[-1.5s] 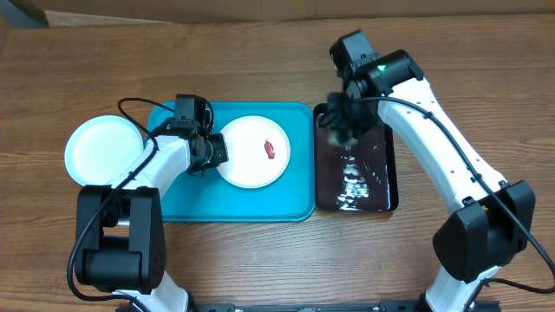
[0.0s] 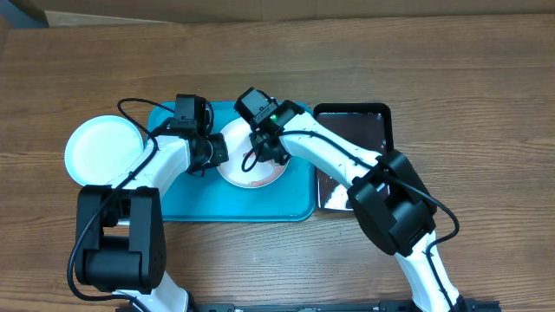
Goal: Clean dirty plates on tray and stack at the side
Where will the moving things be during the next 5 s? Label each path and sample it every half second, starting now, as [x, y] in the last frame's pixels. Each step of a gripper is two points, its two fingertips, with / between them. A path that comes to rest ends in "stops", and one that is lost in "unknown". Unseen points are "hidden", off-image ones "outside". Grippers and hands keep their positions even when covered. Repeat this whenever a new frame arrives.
white plate with red smear: [252, 153] [252, 152] [252, 152] [253, 151] [253, 151] [248, 142] [243, 134] [266, 117] [307, 123] [347, 129] [353, 126]
green sponge: [272, 154] [280, 149] [297, 147] [329, 152] [362, 157] [362, 156] [362, 154] [362, 154] [362, 154] [362, 154] hidden
robot's left gripper: [216, 157]/[217, 157] [216, 157]/[217, 157] [216, 157]/[217, 157] [216, 157]/[217, 157] [215, 158]/[218, 157] [216, 158]/[218, 158] [204, 140]/[204, 140] [228, 117]/[228, 117] [287, 125]/[287, 125] [309, 128]/[309, 128] [327, 123]/[327, 123]
robot's right gripper: [274, 149]/[274, 149] [252, 163]/[252, 163] [342, 128]/[342, 128] [362, 148]/[366, 148] [353, 146]/[384, 147] [409, 107]/[449, 122] [416, 106]/[456, 122] stops

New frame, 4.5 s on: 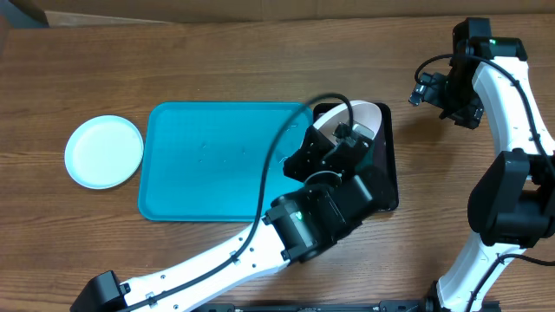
white plate with red smear: [347, 129] [353, 126] [357, 123] [356, 119] [350, 113] [342, 110] [283, 105] [201, 103] [164, 122] [126, 140] [104, 151]
robot's left gripper: [309, 128]/[309, 128] [327, 123]/[327, 123] [328, 119]/[329, 119] [330, 116]/[330, 116] [322, 99]/[323, 99] [319, 99]/[319, 99] [275, 98]/[275, 98] [121, 125]/[121, 125] [57, 173]/[57, 173] [58, 194]/[75, 162] [64, 148]/[92, 115]

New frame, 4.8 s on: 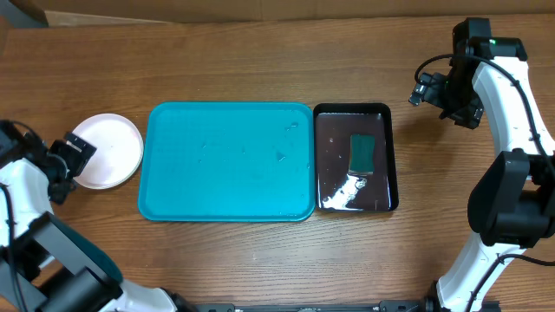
robot's left gripper: [71, 182]/[93, 146] [56, 124]/[91, 92] [67, 134]/[100, 102] stops
robot's right gripper: [415, 106]/[455, 122] [415, 106]/[455, 123] [415, 106]/[455, 122] [415, 106]/[455, 122] [415, 106]/[455, 122] [415, 106]/[455, 122] [416, 103]/[455, 119] outside [499, 102]/outside [434, 177]/[498, 160] [408, 173]/[462, 160]

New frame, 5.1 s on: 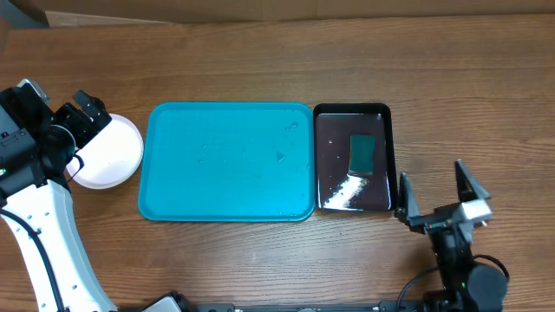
robot's left gripper: [67, 135]/[100, 103] [67, 135]/[100, 103] [67, 135]/[100, 103] [67, 135]/[100, 103] [68, 135]/[101, 103] [118, 107]/[163, 90] [121, 157]/[171, 150] [90, 186]/[159, 200] [136, 168]/[186, 173] [160, 182]/[204, 182] [155, 183]/[201, 183]
robot's right gripper: [403, 173]/[454, 162] [393, 181]/[438, 171] stops

